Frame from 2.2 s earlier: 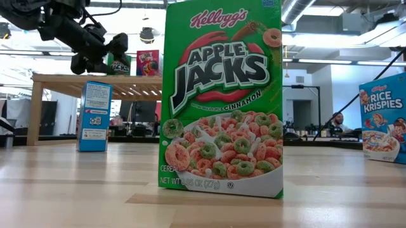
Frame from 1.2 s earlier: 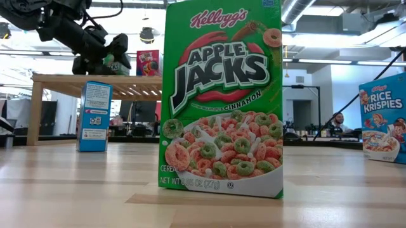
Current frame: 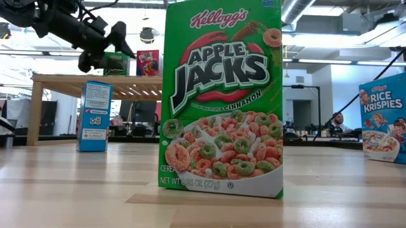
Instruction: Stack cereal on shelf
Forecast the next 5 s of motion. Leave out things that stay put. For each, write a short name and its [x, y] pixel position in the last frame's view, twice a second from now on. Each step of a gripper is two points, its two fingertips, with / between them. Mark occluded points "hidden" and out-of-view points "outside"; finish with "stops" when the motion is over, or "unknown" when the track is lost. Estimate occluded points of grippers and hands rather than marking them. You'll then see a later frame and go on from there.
robot's left gripper: [123, 66]/[135, 57] [138, 63]/[148, 51] [144, 73]/[155, 63] [141, 72]/[153, 64] [140, 71]/[153, 63] [140, 75]/[153, 68] [137, 77]/[151, 71] [146, 71]/[158, 62] [156, 58]/[167, 47] [156, 66]/[169, 59] [156, 76]/[169, 70]

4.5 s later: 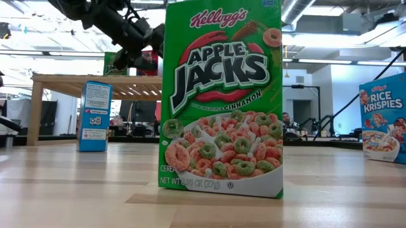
robot's left gripper: [156, 68]/[169, 61] [156, 76]/[169, 70] [159, 69]/[172, 62] [163, 36]/[170, 22] [166, 25]/[171, 8] [166, 24]/[171, 8] [166, 25]/[171, 8] stops
robot's right gripper: outside outside outside outside [345, 8]/[350, 28] [378, 28]/[393, 42] [405, 52]/outside [398, 63]/outside [391, 79]/outside [398, 89]/outside [402, 88]/outside

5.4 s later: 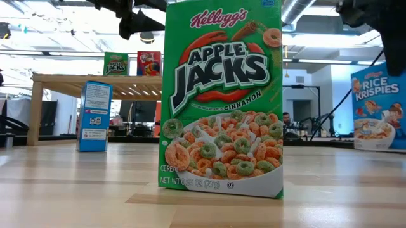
blue Rice Krispies cereal box: [383, 106] [347, 85] [305, 51] hidden hidden hidden hidden hidden hidden hidden hidden
robot's left gripper: [165, 26]/[170, 11] [169, 19]/outside [170, 17]/outside [176, 13]/outside [198, 19]/outside [226, 18]/outside [232, 11]/outside [233, 5]/outside [233, 3]/outside [233, 3]/outside [231, 6]/outside
robot's right gripper: [393, 74]/outside [357, 55]/[366, 61] [314, 21]/[319, 33] outside outside outside outside outside outside outside outside

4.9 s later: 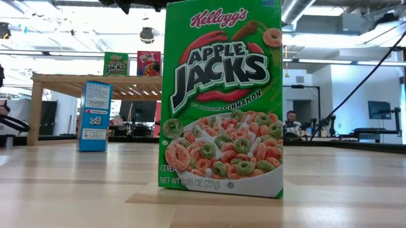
robot's left gripper: [233, 4]/outside outside [183, 1]/outside [176, 31]/[179, 24] [172, 43]/[175, 36] [179, 45]/[182, 38] [175, 59]/[179, 52] [173, 65]/[178, 60] [173, 66]/[178, 61] [172, 67]/[179, 60] [165, 65]/[173, 59]

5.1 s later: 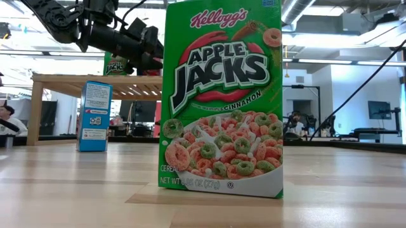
robot's left gripper: [165, 65]/[172, 59] [167, 62]/[174, 55] [156, 40]/[161, 31] [156, 13]/outside outside [184, 1]/outside [205, 29]/[199, 6] [229, 41]/[224, 24] [228, 61]/[225, 48] [226, 72]/[223, 61] [225, 77]/[222, 67]

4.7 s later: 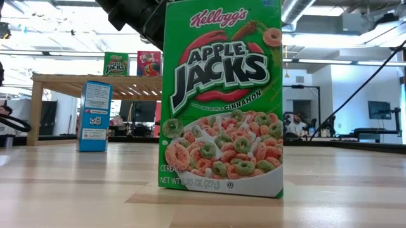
red Froot Loops cereal box: hidden hidden hidden hidden hidden hidden [152, 6] [142, 15] [139, 33] [140, 48] [143, 52]
robot's left gripper: [224, 75]/[221, 64] [227, 87]/[225, 79] [229, 88]/[226, 79] [229, 87]/[227, 81] [224, 74]/[221, 65] [181, 18]/[177, 7] outside outside [138, 17]/[138, 13] [140, 38]/[140, 33] [142, 48]/[143, 44]

